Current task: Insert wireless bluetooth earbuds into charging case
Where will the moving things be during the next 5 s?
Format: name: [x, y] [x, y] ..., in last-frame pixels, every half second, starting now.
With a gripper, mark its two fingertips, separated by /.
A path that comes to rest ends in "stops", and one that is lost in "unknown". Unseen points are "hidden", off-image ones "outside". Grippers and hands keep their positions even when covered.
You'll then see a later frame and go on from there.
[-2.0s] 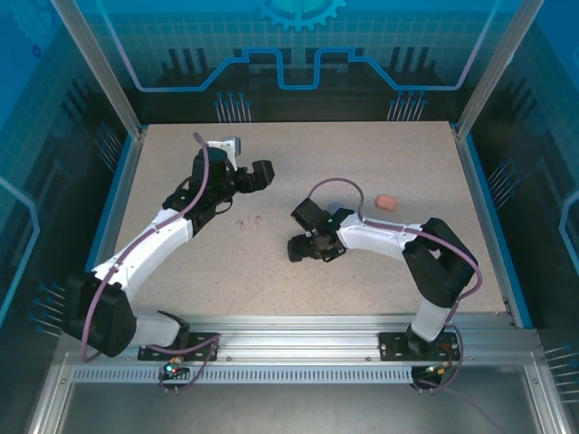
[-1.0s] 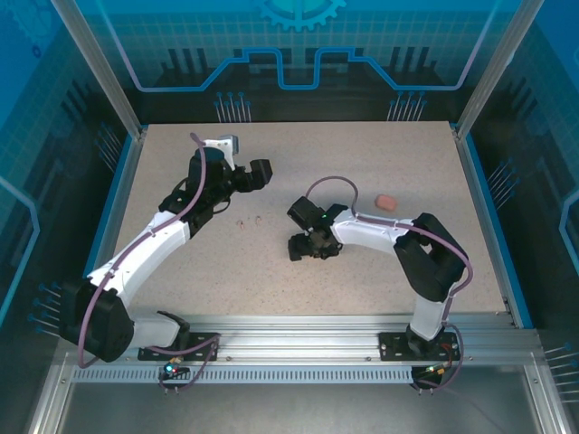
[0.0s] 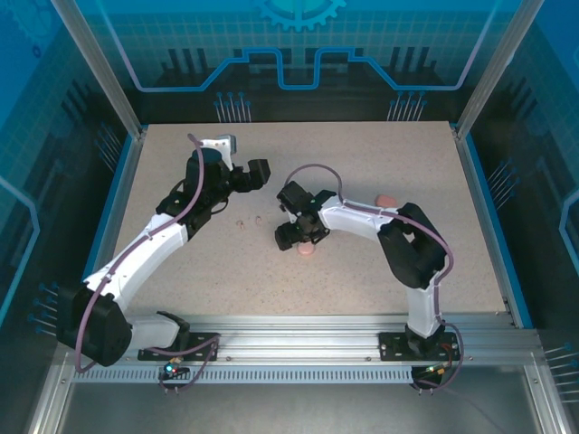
round pink charging case: [306, 248] [306, 251] [305, 252] [304, 253] [303, 251] [305, 231] [307, 211] [307, 193] [298, 190] [292, 188] [290, 187]
robot's left gripper: [233, 163]/[264, 161] [233, 164]/[264, 161] [233, 163]/[263, 161] [228, 164]/[259, 162] [227, 163]/[259, 161] [223, 160]/[254, 158] [226, 166]/[253, 160] [259, 185]/[276, 181] [280, 192]/[290, 190] [286, 191]/[293, 190] [288, 187]/[293, 186]
robot's right gripper: [285, 239]/[308, 232] [291, 250]/[313, 244] [293, 248]/[318, 240] [291, 252]/[313, 240] [293, 254]/[309, 244] [295, 253]/[307, 247] [301, 233]/[314, 231] [303, 183]/[313, 191] [296, 180]/[303, 191] [289, 179]/[296, 191] [288, 179]/[295, 191]

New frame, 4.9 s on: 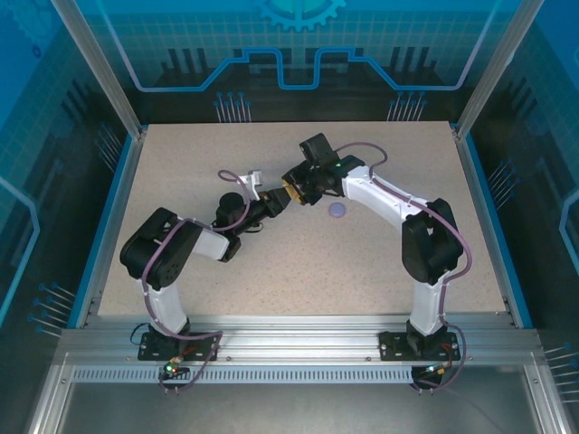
round pink charging case: [290, 187] [290, 188] [291, 183] [288, 174] [288, 180] [289, 181] [289, 180] [289, 180] [288, 180] [287, 177] [296, 171]
robot's left gripper: [288, 187]/[293, 186] [290, 186]/[292, 186] [289, 179]/[291, 178] [289, 172]/[290, 172] [289, 178]/[291, 178] [287, 176]/[288, 176] [287, 177]/[289, 177] [287, 176]/[289, 177] [287, 176]/[289, 177] [286, 175]/[287, 176] [269, 158]/[279, 164]
robot's right gripper: [288, 179]/[295, 191] [286, 175]/[297, 193] [314, 160]/[330, 179] [306, 176]/[325, 177] [296, 178]/[313, 177] [307, 180]/[324, 181] [307, 180]/[317, 179] [299, 178]/[306, 178] [296, 178]/[301, 178] [294, 176]/[295, 176] [306, 165]/[307, 165]

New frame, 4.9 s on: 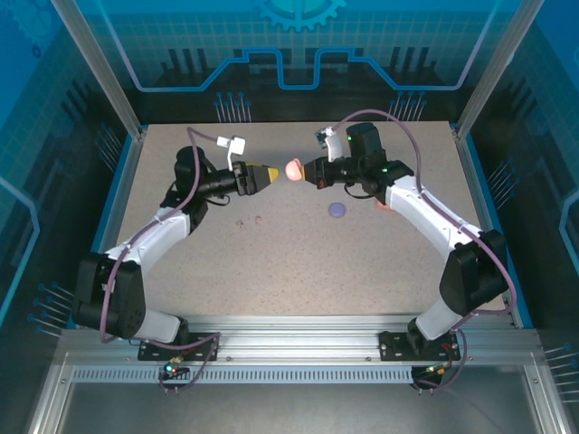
round pink charging case: [295, 170] [300, 174] [296, 179] [292, 185] [290, 186] [288, 185] [259, 164] [220, 147] [194, 142] [190, 143] [191, 146]
robot's left gripper: [271, 165]/[279, 169] [275, 159]/[284, 166] [287, 186]/[293, 192] [290, 190]/[293, 193] [291, 189]/[294, 192] [293, 188]/[294, 190] [257, 164]/[260, 165] [220, 143]/[225, 144] [193, 141]/[198, 140] stops
robot's right gripper: [303, 167]/[303, 167] [310, 168]/[310, 168] [301, 179]/[301, 179] [298, 180]/[299, 180] [298, 179]/[298, 179] [299, 178]/[301, 176] [301, 171]/[317, 165] [258, 209]/[272, 205] [234, 212]/[245, 208] [236, 217]/[246, 213] [235, 219]/[245, 215]

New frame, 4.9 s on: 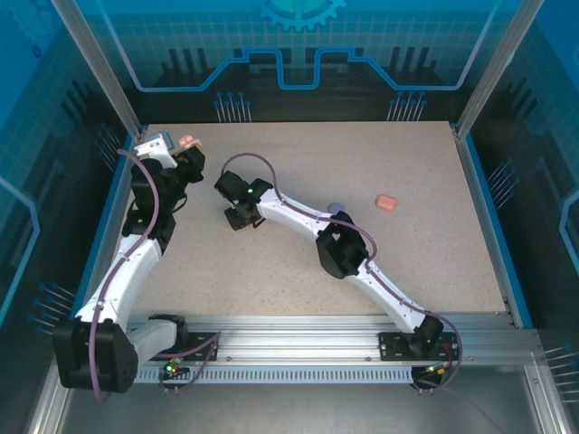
round pink charging case: [191, 146] [191, 146] [191, 146] [194, 145] [212, 150] [252, 160] [278, 167] [292, 171] [293, 173] stops
small pink earbud: hidden hidden [240, 229] [241, 226] [262, 204] hidden hidden hidden hidden hidden hidden
robot's left gripper: [190, 145]/[195, 144] [191, 146]/[195, 144] [191, 146]/[196, 144] [195, 145]/[199, 144] [209, 148]/[213, 147] [255, 162]/[258, 164] [282, 169]/[286, 173] [293, 172]/[296, 177] stops
robot's right gripper: [236, 219]/[245, 214] [237, 220]/[244, 216] [240, 219]/[242, 218] [243, 215]/[244, 214] [260, 183]/[261, 183] [299, 145]/[300, 145] [312, 142]/[314, 142] [301, 149]/[302, 148] [297, 155]/[298, 155] [296, 155]/[296, 155] [299, 158]/[300, 158]

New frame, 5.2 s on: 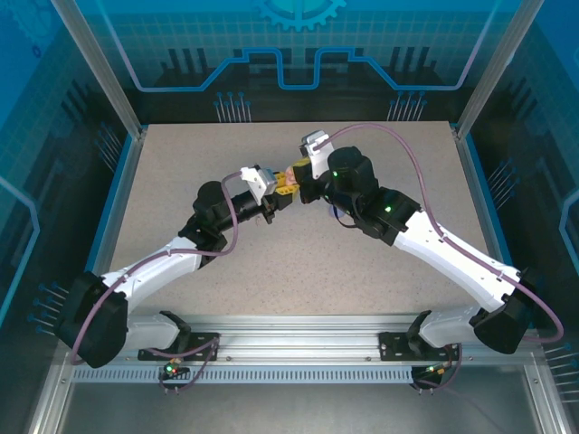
round pink charging case: [294, 175] [294, 176] [293, 176] [286, 168] [272, 157] [237, 138] [222, 134] [219, 138] stops
small pink earbud: hidden hidden hidden hidden [275, 159] [240, 140] [226, 136] [223, 140] stops
robot's left gripper: [294, 176]/[298, 181] [294, 176]/[298, 181] [295, 177]/[298, 182] [292, 172]/[296, 177] [266, 154]/[271, 158] [233, 137]/[239, 140] [220, 134]/[226, 136] [219, 141]/[225, 143] stops
robot's right gripper: [300, 160]/[300, 160] [297, 162]/[298, 161] [298, 168]/[298, 168] [303, 163]/[324, 155] [320, 152]/[342, 155] [271, 199]/[289, 201] [255, 211]/[269, 211] [254, 213]/[267, 213] [255, 214]/[264, 213] [256, 214]/[259, 214] [269, 206]/[271, 206]

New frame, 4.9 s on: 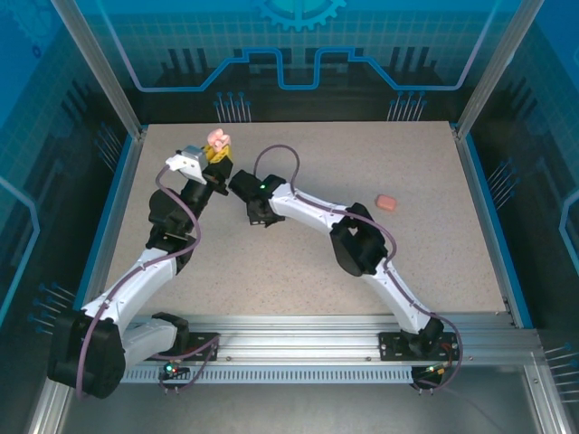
round pink charging case: [218, 139] [232, 145] [256, 157] [279, 165] [287, 166] [287, 164] [287, 163] [287, 163] [287, 162] [292, 169] [298, 180]
small pink earbud: [222, 141] [235, 146] [260, 159] [282, 167] [291, 169] [291, 167] hidden hidden hidden [298, 172] [303, 181]
small pink earbud: [260, 222] [284, 186] hidden hidden hidden hidden hidden hidden [284, 165] [288, 172] [295, 182]
robot's left gripper: [218, 142]/[224, 144] [231, 145]/[236, 148] [259, 159]/[264, 163] [287, 168]/[291, 173] [288, 166]/[291, 171] [288, 164]/[292, 169] [288, 164]/[291, 169] [288, 164]/[291, 169] [288, 163]/[291, 168] [293, 168]/[296, 173] [300, 182]/[303, 186]
robot's right gripper: [266, 212]/[269, 212] [291, 169]/[293, 170] [319, 135]/[321, 136] [312, 137]/[314, 138] [303, 141]/[305, 141] [298, 145]/[300, 145] [298, 146]/[299, 146] [299, 151]/[300, 150] [289, 156]/[308, 154] [323, 107]/[345, 113] [301, 150]/[306, 151]

